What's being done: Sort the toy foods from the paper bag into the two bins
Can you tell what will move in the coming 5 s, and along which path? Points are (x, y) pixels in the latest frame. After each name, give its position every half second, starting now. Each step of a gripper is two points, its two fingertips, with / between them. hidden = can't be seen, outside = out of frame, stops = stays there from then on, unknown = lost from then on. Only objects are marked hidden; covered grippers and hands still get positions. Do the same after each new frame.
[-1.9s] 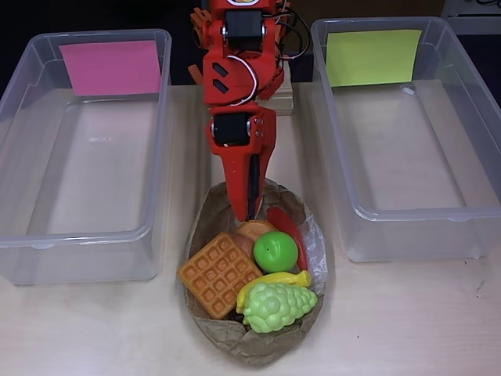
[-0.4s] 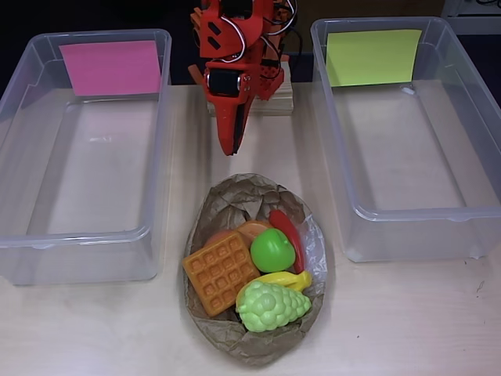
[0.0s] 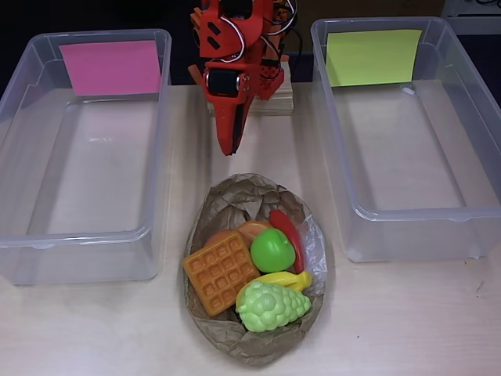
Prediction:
light green toy grapes: (271, 306) (271, 306) (271, 306) (271, 306) (271, 306) (271, 306) (269, 310) (264, 293) (253, 245) (243, 196) (216, 144)
gripper: (230, 153)/(230, 153) (221, 152)/(221, 152) (223, 135)/(223, 135) (257, 234)/(257, 234) (306, 264)/(322, 302) (269, 270)/(288, 323) (259, 277)/(277, 330) (261, 296)/(271, 325) (259, 290)/(265, 312) (272, 225)/(276, 244) (221, 137)/(211, 149)

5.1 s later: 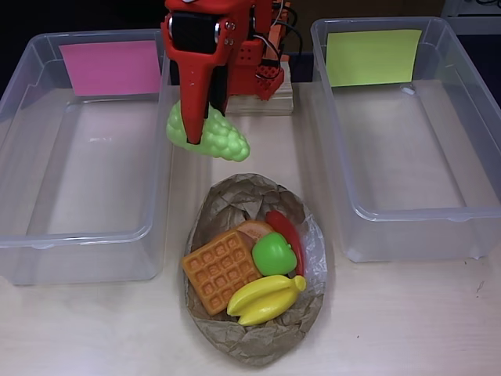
light green toy grapes: (206, 133) (149, 107) (101, 112) (102, 143) (103, 157) (104, 160) (105, 163) (104, 164) (101, 165) stops
gripper: (214, 128)/(203, 138) (162, 105)/(142, 110) (117, 109)/(97, 115) (113, 140)/(97, 148) (112, 149)/(93, 159) (106, 147)/(81, 164) (109, 149)/(83, 165) (122, 150)/(82, 175) (100, 126)/(51, 145) (180, 130)/(157, 150) (255, 197)/(251, 233)

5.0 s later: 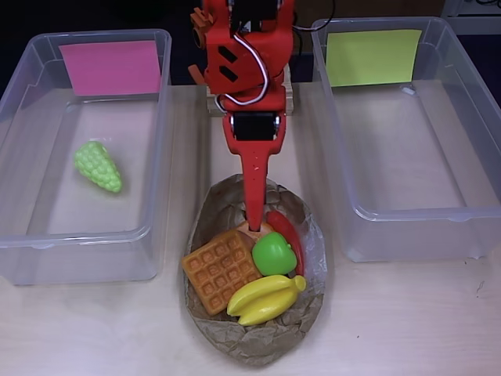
green toy apple: (274, 254) (274, 254) (275, 255) (281, 249) (209, 205) (138, 160) (97, 131) (102, 124) (108, 118) (114, 118) (119, 127)
gripper: (255, 197)/(251, 233) (279, 219)/(267, 260) (280, 237)/(270, 271) (283, 235)/(277, 262) (240, 163)/(230, 183) (122, 107)/(90, 115) (119, 127)/(90, 137) (130, 115)/(103, 121) (135, 110)/(105, 113) (139, 112)/(107, 116) (137, 111)/(92, 118)

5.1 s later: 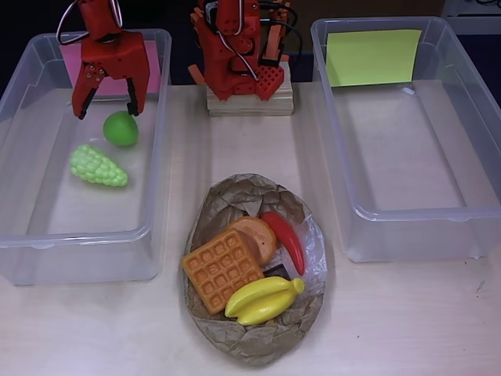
green toy apple: (121, 129) (125, 141) (123, 146) (119, 143) (129, 143) (117, 142) (125, 145) (118, 140) stops
orange toy waffle: (223, 271) (223, 271) (223, 271) (223, 271) (223, 271) (224, 269) (232, 260) (259, 247) (348, 163) (416, 92) (405, 95)
gripper: (137, 112)/(91, 119) (96, 95)/(47, 93) (210, 158)/(186, 175) (231, 193)/(215, 207) (233, 215)/(222, 252) (231, 236)/(225, 261) (231, 240)/(229, 245) (261, 229)/(261, 231) (354, 137)/(354, 138) (436, 69)/(435, 70) (406, 84)/(404, 85)

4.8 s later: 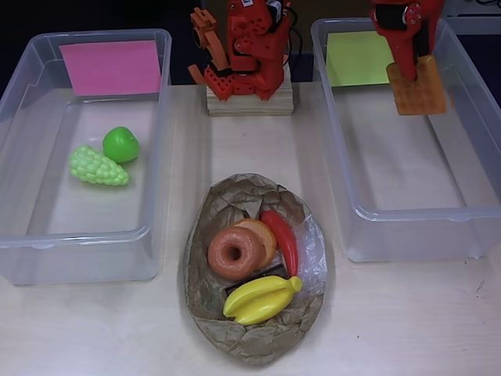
orange toy waffle: (416, 86) (389, 108) (372, 123) stops
brown toy donut: (235, 253) (235, 253) (235, 253) (235, 253) (235, 253) (235, 253) (235, 253) (234, 255) (229, 261) (234, 253) (250, 224)
orange toy croissant: (254, 242) (254, 242) (254, 242) (254, 242) (254, 242) (254, 242) (254, 242) (254, 243) (255, 251) (259, 256) (256, 255)
gripper: (422, 74)/(420, 76) (403, 102)/(397, 104) (405, 111)/(361, 125) (405, 116)/(378, 137) (432, 120)/(433, 149) (347, 139)/(335, 160) (268, 181)/(234, 212) (254, 214)/(231, 248) (245, 231)/(226, 261) (241, 241)/(235, 250) (259, 207)/(254, 216)

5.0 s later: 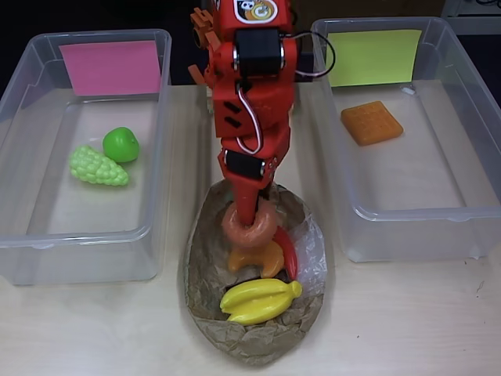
brown toy donut: (250, 224) (326, 128) (408, 107) (395, 154) (389, 171) stops
yellow toy banana bunch: (259, 301) (259, 301) (259, 301) (259, 301) (259, 301) (259, 301) (259, 301) (259, 301) (260, 299) (263, 289) (265, 227)
gripper: (259, 207)/(254, 216) (336, 118)/(330, 125) (415, 97)/(410, 104) (402, 143)/(392, 155) (415, 142)/(400, 159) (444, 116)/(434, 143) (379, 153)/(388, 168) (265, 235)/(264, 265) (244, 267)/(244, 313) (241, 276)/(240, 281) (275, 237)/(275, 242)

